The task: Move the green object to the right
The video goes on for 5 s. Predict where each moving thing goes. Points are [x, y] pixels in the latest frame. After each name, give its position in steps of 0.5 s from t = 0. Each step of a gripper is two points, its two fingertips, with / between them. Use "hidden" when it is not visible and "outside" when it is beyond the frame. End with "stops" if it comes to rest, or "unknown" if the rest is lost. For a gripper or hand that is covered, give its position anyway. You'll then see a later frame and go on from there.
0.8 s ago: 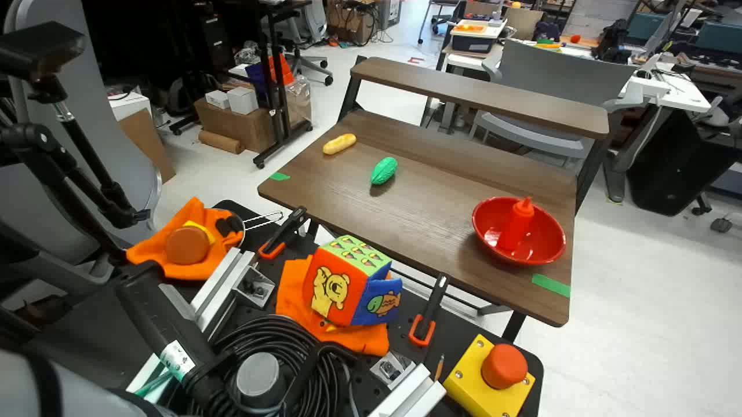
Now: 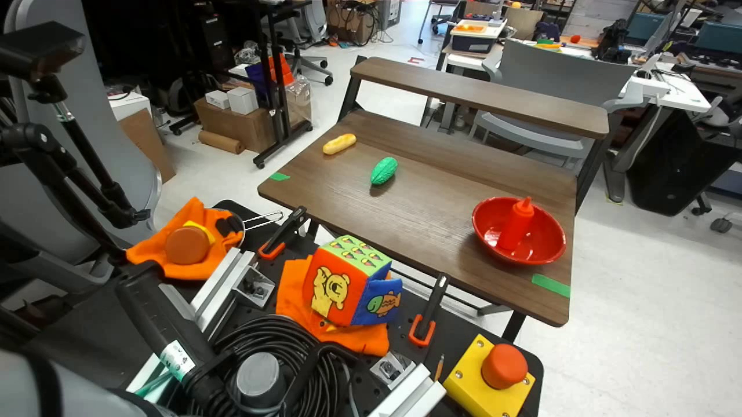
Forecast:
green toy gourd: [384, 170] [384, 170] [384, 170] [384, 170] [384, 170] [384, 170] [383, 170] [394, 153] [413, 140] [450, 150] [469, 164]
gripper: outside outside [374, 73]/[322, 58] [391, 111]/[351, 102] [396, 144]/[362, 137] [402, 164]/[368, 159] [398, 174]/[373, 170] [394, 172]/[378, 170] [430, 137]/[414, 134] [473, 151]/[456, 147] [482, 172]/[466, 167]

